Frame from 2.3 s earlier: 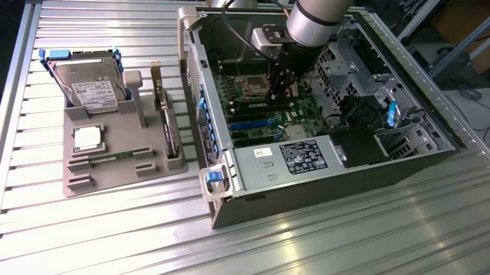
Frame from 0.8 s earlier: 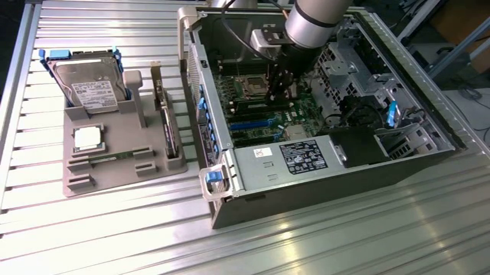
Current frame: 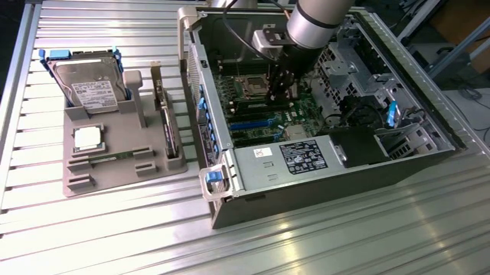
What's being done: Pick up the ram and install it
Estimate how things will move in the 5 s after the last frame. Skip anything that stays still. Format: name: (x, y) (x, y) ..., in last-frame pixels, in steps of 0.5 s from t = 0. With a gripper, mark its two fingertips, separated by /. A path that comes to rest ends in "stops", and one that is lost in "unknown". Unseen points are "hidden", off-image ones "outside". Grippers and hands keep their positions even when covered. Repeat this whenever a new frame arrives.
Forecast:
gripper: (270, 95)/(270, 96) (269, 96)/(270, 97) (269, 94)/(270, 98) (274, 90)/(274, 90) (288, 90)/(288, 90) (302, 89)/(302, 89) (312, 88)/(312, 88) (323, 77)/(323, 77) (327, 76)/(327, 76) (332, 76)/(332, 76) (322, 77)/(322, 77)

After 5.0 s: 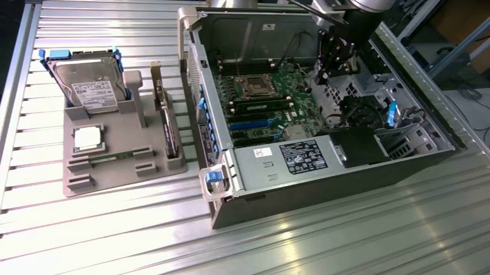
gripper: (322, 77)/(322, 77) (309, 81)/(309, 81) (299, 87)/(299, 87) (293, 90)/(293, 90) (289, 94)/(289, 95) (288, 92)/(288, 92) (272, 93)/(272, 93) (259, 94)/(259, 94) (252, 97)/(252, 97) (251, 97)/(251, 98) (265, 92)/(265, 93)

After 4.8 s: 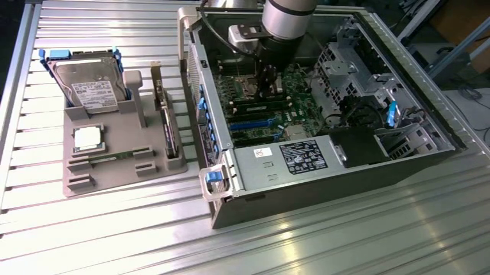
gripper: (258, 94)/(258, 94) (275, 91)/(275, 91) (290, 90)/(290, 90) (309, 85)/(309, 85) (320, 68)/(320, 68) (322, 64)/(322, 64) (322, 64)/(322, 64) (322, 64)/(322, 64) (322, 65)/(322, 65) stops

